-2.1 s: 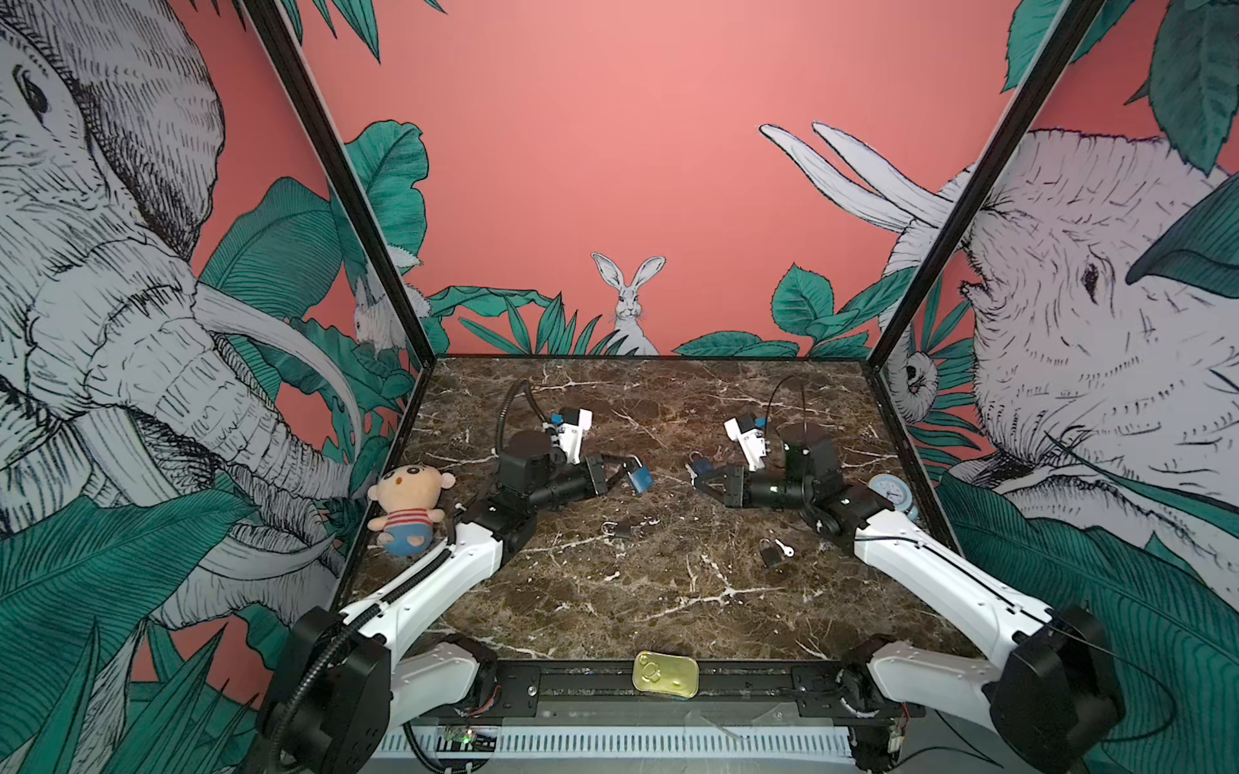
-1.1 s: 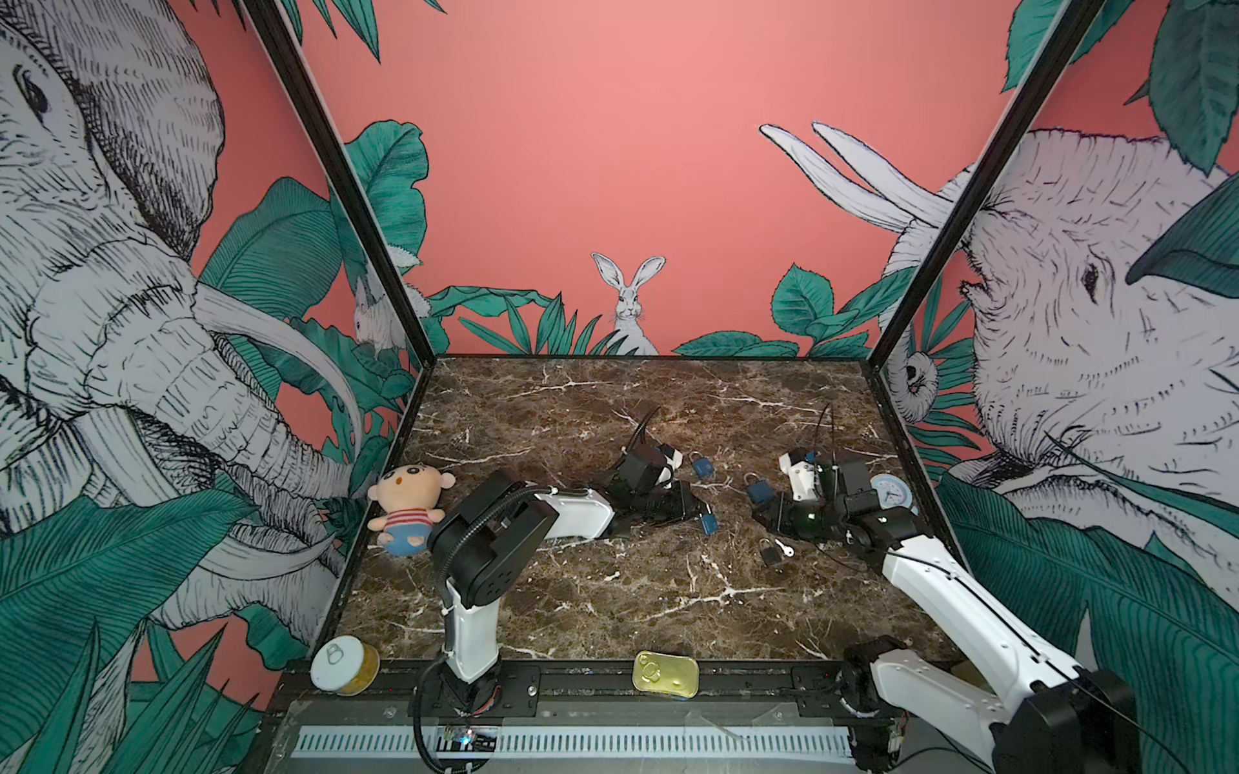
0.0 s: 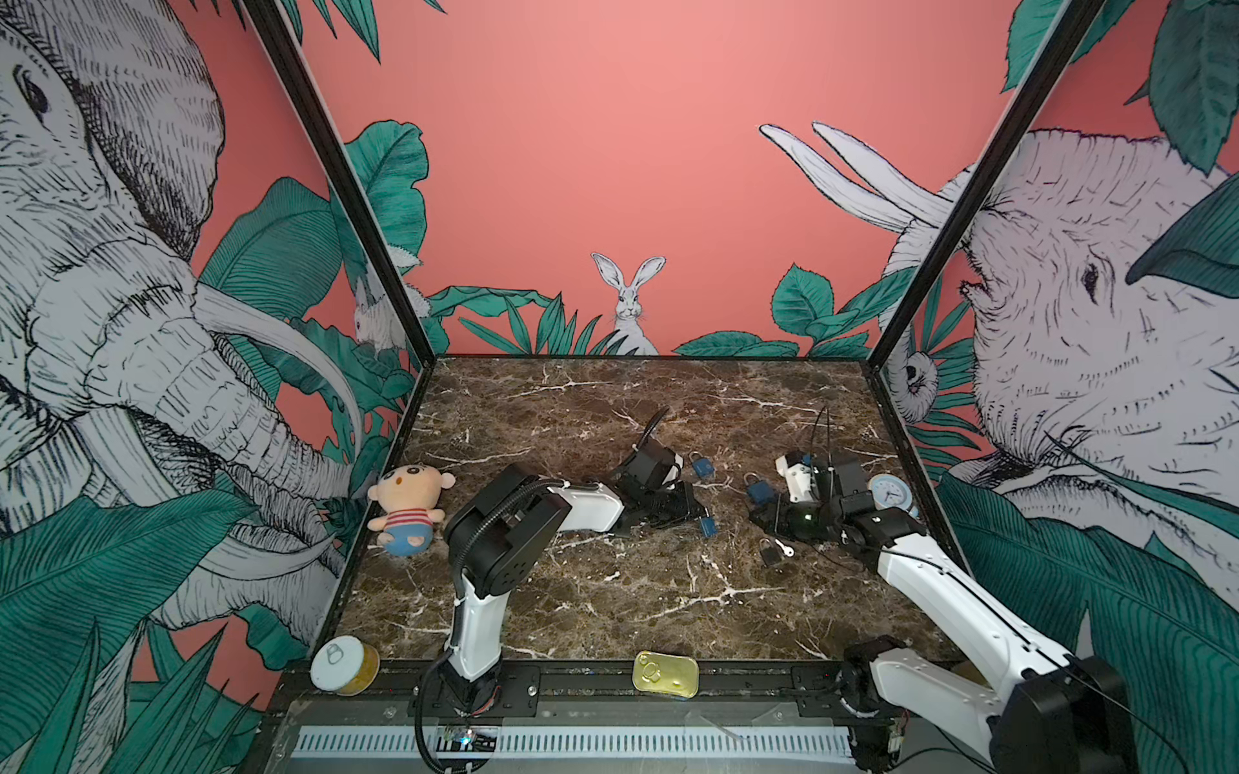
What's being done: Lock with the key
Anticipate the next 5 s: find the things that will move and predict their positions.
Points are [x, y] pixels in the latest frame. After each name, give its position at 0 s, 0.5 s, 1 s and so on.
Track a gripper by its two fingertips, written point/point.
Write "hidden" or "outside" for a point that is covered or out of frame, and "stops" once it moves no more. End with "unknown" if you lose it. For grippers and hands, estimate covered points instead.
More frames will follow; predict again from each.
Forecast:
robot's left gripper: [704, 512]/[704, 512] [695, 512]/[703, 509] [676, 496]/[684, 493] [637, 465]/[648, 463] [608, 471]/[621, 469] [605, 472]/[619, 470] [600, 474]/[615, 471] [573, 485]/[588, 481] [555, 498]/[570, 492] stops
robot's right gripper: [750, 515]/[750, 515] [751, 518]/[751, 518] [745, 526]/[745, 526] [725, 526]/[725, 526] [718, 519]/[718, 519] [715, 521]/[718, 522] [712, 514]/[718, 515] [685, 507]/[691, 505] [641, 502]/[648, 498] [621, 511]/[628, 507] [618, 515]/[624, 511]

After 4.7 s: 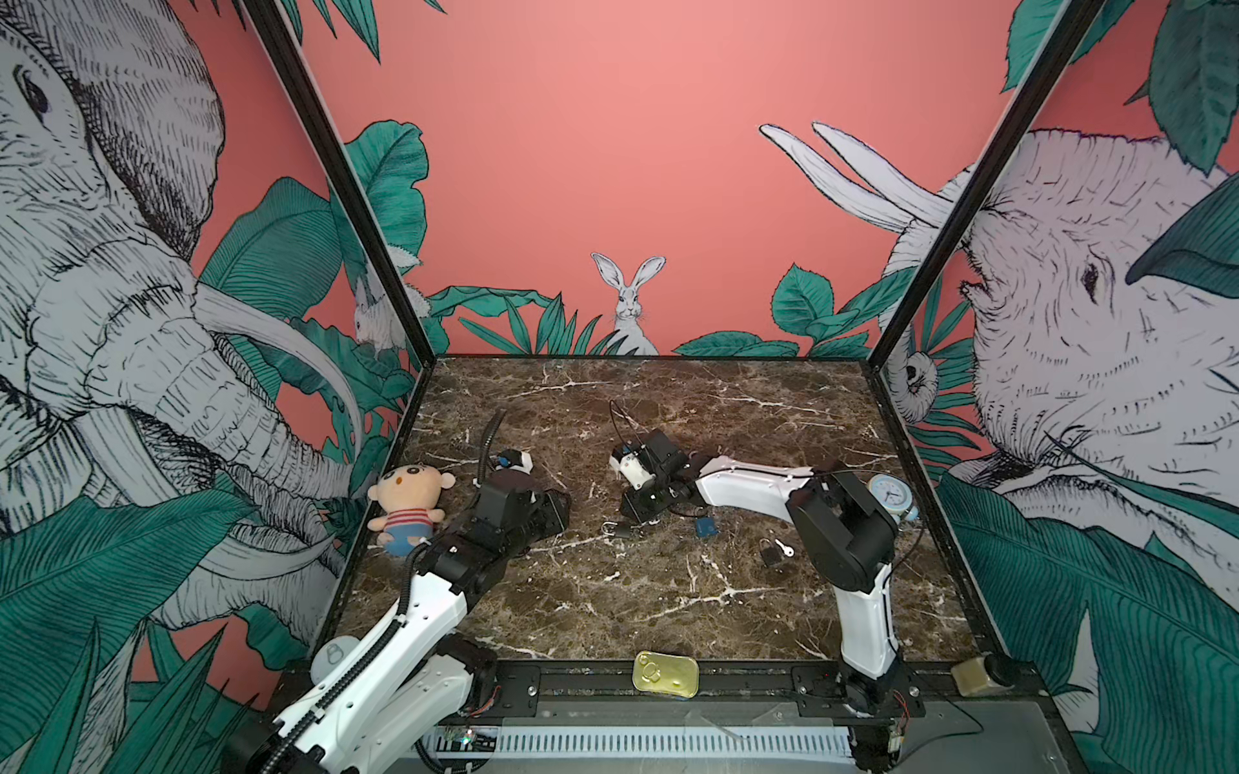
black padlock: [621, 528] [621, 535] [624, 544] stops
robot's right gripper: [617, 510]/[624, 506] [617, 519]/[624, 515] [620, 538]/[628, 533] [627, 547]/[637, 540] [632, 557]/[644, 548] [619, 548]/[634, 529] [617, 565]/[630, 545] stops

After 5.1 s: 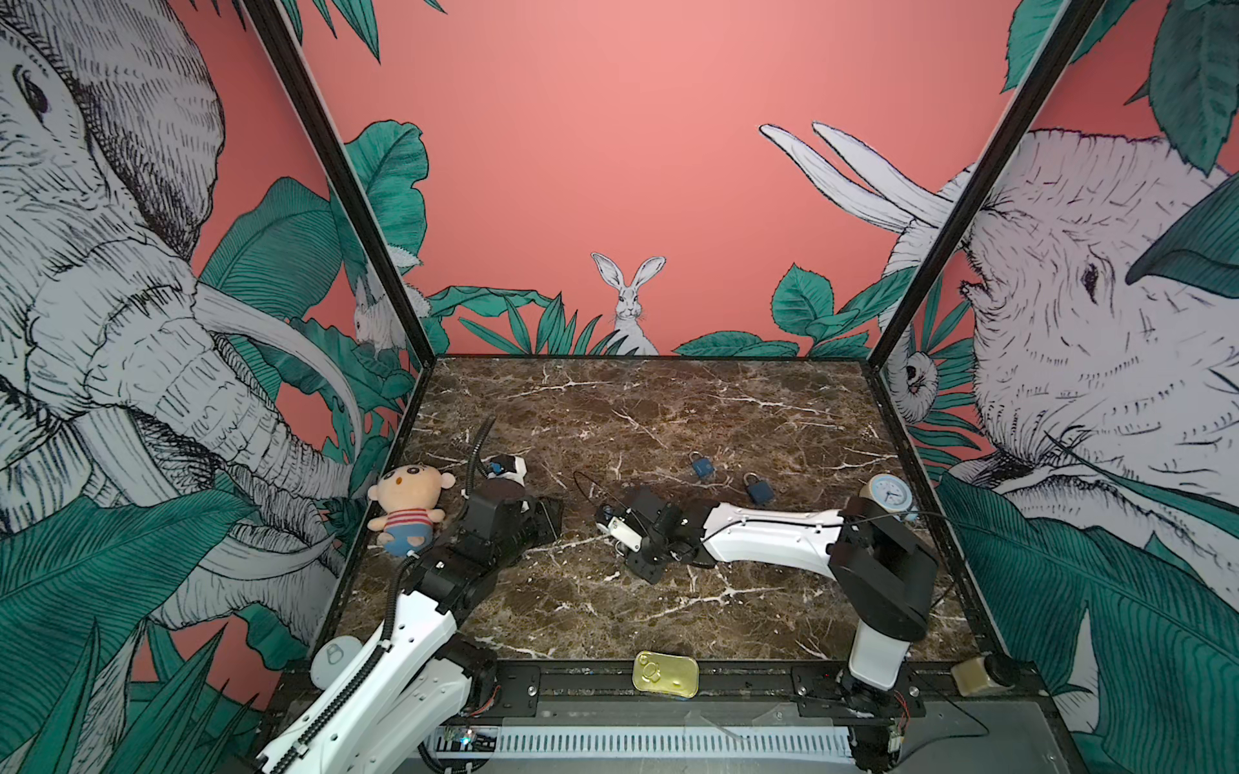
black padlock: [625, 550] [638, 526] [643, 511] stops
robot's left gripper: [547, 508]/[561, 503] [580, 494]/[593, 492] [625, 497]/[635, 497] [633, 499]/[642, 499] [628, 487]/[638, 488] [635, 490]/[645, 491] [636, 493]/[645, 494] [632, 503]/[641, 503] [639, 502]/[649, 501] stops
robot's right gripper: [627, 562]/[633, 551] [638, 534]/[646, 524] stops

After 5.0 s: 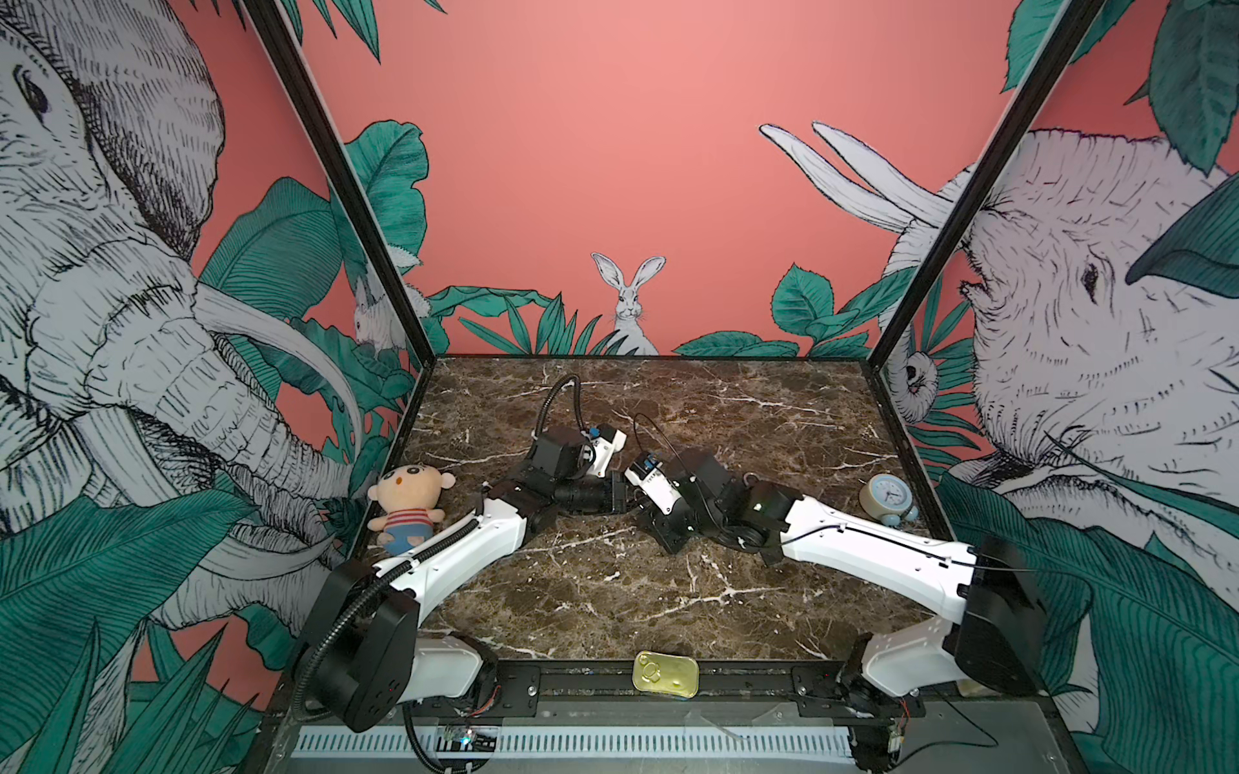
black padlock: [643, 505] [643, 505] [643, 505] [637, 479] [636, 464] [638, 459] [639, 457] [639, 457] [639, 457] [641, 460] [627, 450]
small silver key: hidden hidden hidden [656, 499] [648, 488] [643, 478] [643, 475] [643, 474] [643, 474] [644, 476] [652, 488]
robot's left gripper: [646, 496]/[654, 495] [647, 495]/[651, 494] [648, 493]/[648, 493] [641, 471]/[641, 471] [643, 459]/[643, 459] [645, 458]/[645, 458] [646, 454]/[647, 454] [647, 455]/[647, 455] [647, 455]/[647, 455] [646, 456]/[646, 456] [617, 440]/[624, 439]
robot's right gripper: [636, 525]/[645, 516] [637, 525]/[645, 516] [633, 528]/[649, 511] [668, 514]/[681, 504] [649, 501]/[660, 491] [643, 490]/[649, 484] [641, 492]/[649, 484] [642, 486]/[646, 481] [642, 486]/[646, 481] [644, 488]/[646, 485] [655, 509]/[658, 507]

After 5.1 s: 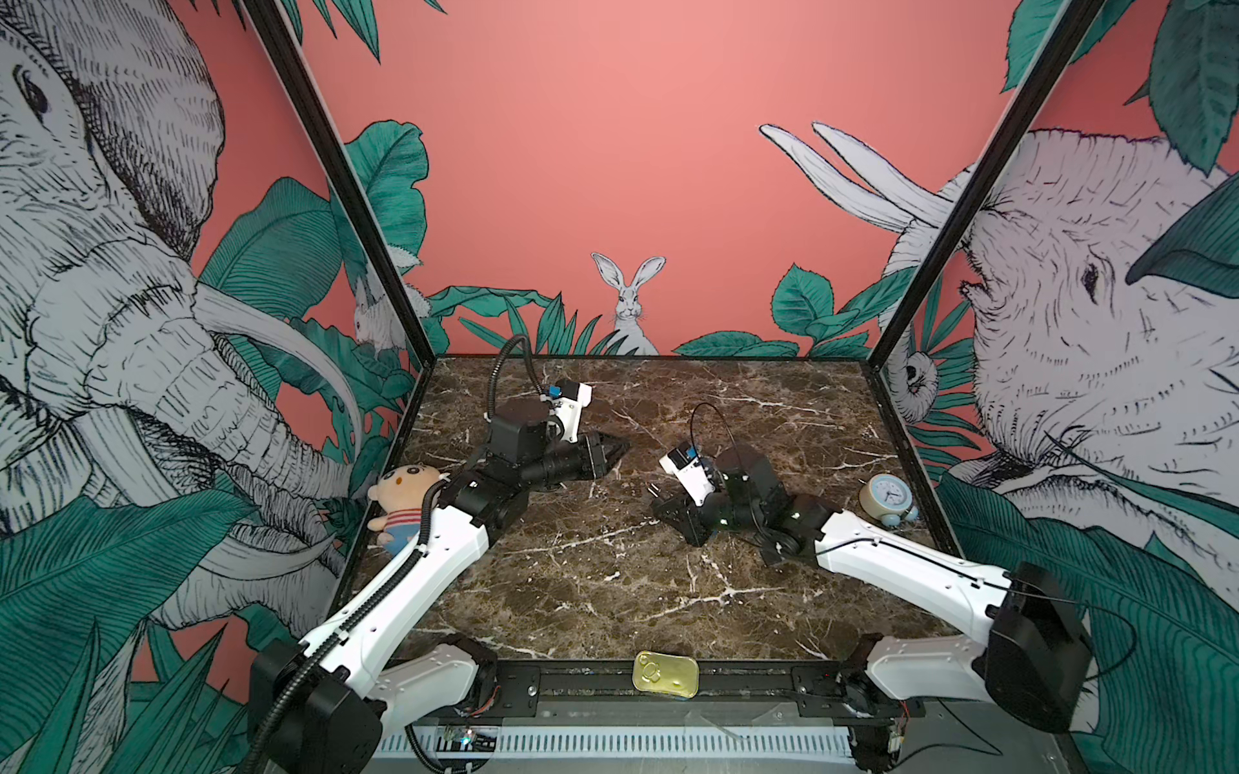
black padlock: [623, 447] [643, 470] [638, 468] [631, 464] [633, 467] stops
robot's left gripper: [623, 444]/[630, 444] [650, 472]/[656, 473] [641, 469]/[646, 469] [632, 464]/[637, 463] [633, 463]/[637, 463] [634, 467]/[637, 466] [635, 467]/[636, 467] [636, 466]/[636, 466] [636, 467]/[636, 467] stops

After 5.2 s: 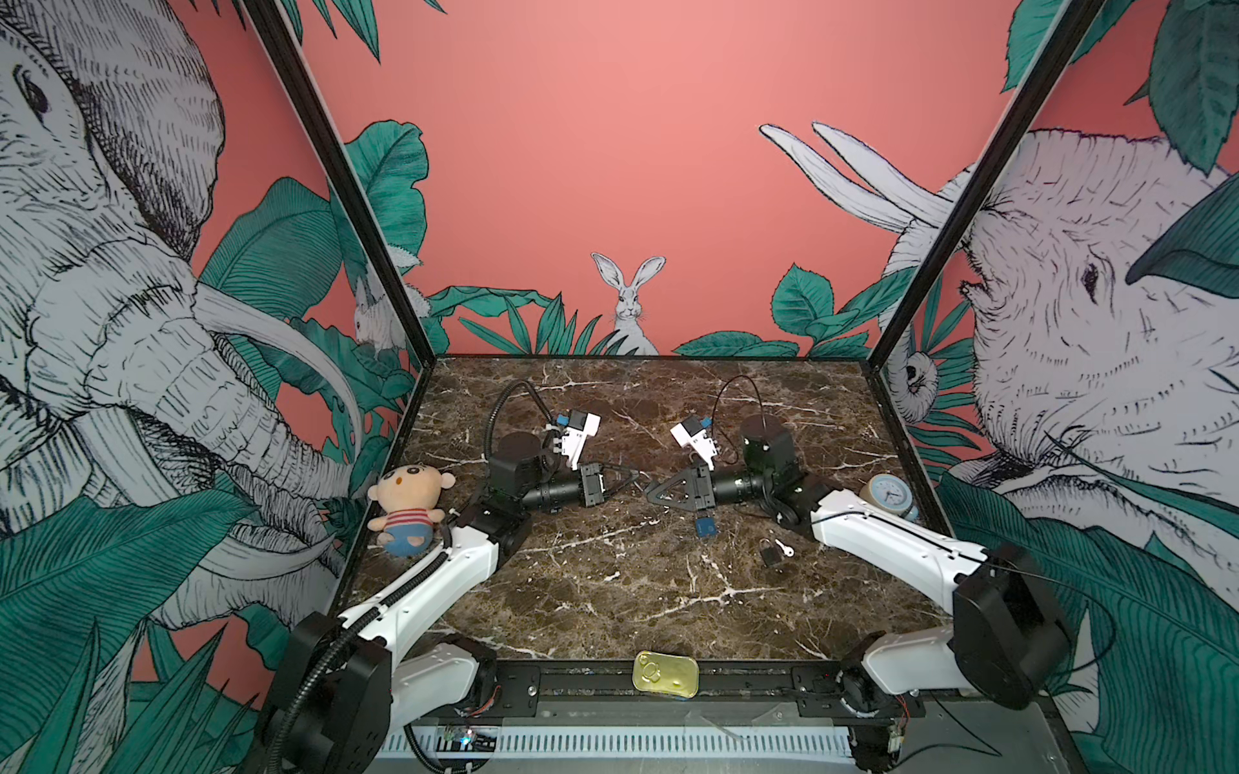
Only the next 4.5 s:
black padlock: [635, 478] [636, 485] [637, 485] [636, 483] [633, 482] [633, 482] [630, 480] [625, 476] [624, 475] [606, 459]
robot's left gripper: [641, 478]/[641, 478] [644, 487]/[644, 487] [645, 486]/[645, 486] [640, 480]/[640, 480] [639, 480]/[641, 479] [640, 482]/[641, 482] [635, 477]/[635, 477] [622, 465]/[622, 465] [621, 461]/[621, 461] [604, 453]/[605, 453]

